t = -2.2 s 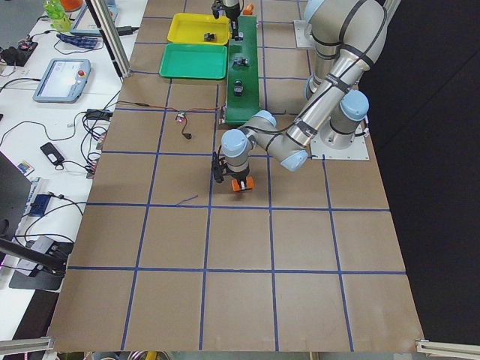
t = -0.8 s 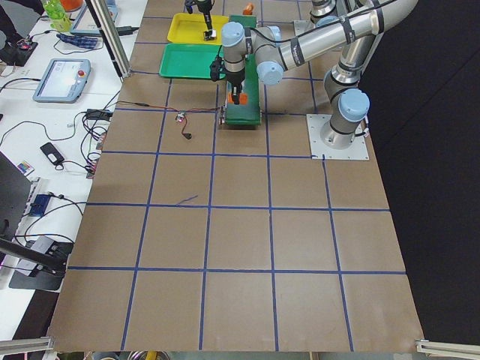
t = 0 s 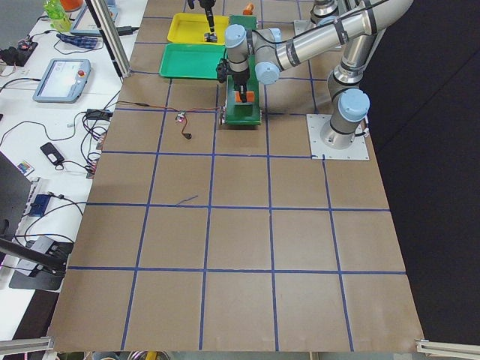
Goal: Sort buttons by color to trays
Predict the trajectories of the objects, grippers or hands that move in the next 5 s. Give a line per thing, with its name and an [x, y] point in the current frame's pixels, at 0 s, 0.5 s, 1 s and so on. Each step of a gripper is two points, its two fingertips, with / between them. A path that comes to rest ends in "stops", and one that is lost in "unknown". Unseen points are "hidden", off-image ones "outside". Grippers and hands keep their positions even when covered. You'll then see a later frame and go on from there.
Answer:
orange cylinder: [245, 97] [244, 96] [243, 96] [242, 94] [242, 91] [242, 89] [242, 86] [242, 84] [242, 82] [242, 80] [242, 78]
small dark push button: hidden hidden [241, 49] [241, 47] [239, 44] [236, 41] [229, 41] [220, 45] [211, 49] stops
small dark push button: hidden hidden [238, 73] [238, 71] [238, 69] [238, 66] [238, 64] [238, 63] [238, 61] stops
robot's left gripper: [245, 102]/[245, 94] [239, 103]/[239, 91] [231, 88]/[231, 73] [226, 67]/[226, 52] stops
robot's right gripper: [214, 32]/[212, 24] [223, 33]/[222, 24] [236, 40]/[235, 31] [239, 43]/[239, 34] [242, 47]/[242, 38] [240, 46]/[240, 41] [223, 39]/[223, 34] [209, 45]/[209, 41] [209, 47]/[209, 41] [212, 43]/[209, 33] [226, 37]/[218, 29]

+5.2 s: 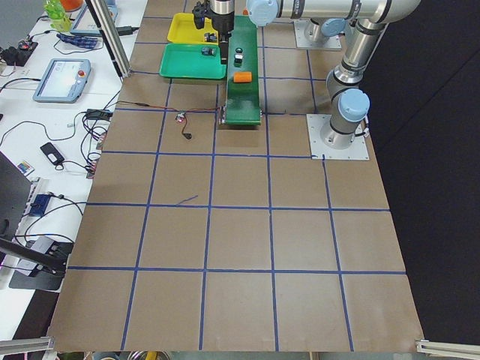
orange cylinder: [242, 77] [242, 74] [242, 72] [242, 69] [242, 67] [242, 65] [242, 62] [242, 60] [242, 58] [242, 55] [242, 53]
small dark push button: [239, 57] [239, 55] [239, 52] [239, 49] [239, 47] [239, 44] [239, 42] [239, 40] [233, 39] [220, 43] [213, 47]
robot's right gripper: [231, 38]/[221, 30] [235, 40]/[226, 33] [238, 37]/[225, 33] [245, 34]/[230, 31] [244, 36]/[229, 33] [246, 36]/[230, 34] [247, 38]/[231, 36] [247, 40]/[232, 38] [242, 40]/[235, 39] [230, 40]/[223, 39] [216, 48]/[209, 47]

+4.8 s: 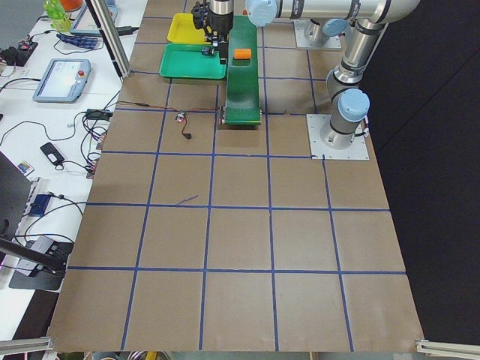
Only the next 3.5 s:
orange cylinder: [242, 54] [242, 52] [242, 50] [242, 47] [242, 45] [242, 43] [242, 41] [242, 38]
small dark push button: [214, 44] [213, 49] [213, 55] stops
robot's right gripper: [221, 46]/[214, 45] [216, 50]/[209, 49] [219, 49]/[204, 47] [219, 34]/[202, 32] [239, 5]/[221, 3] outside outside outside

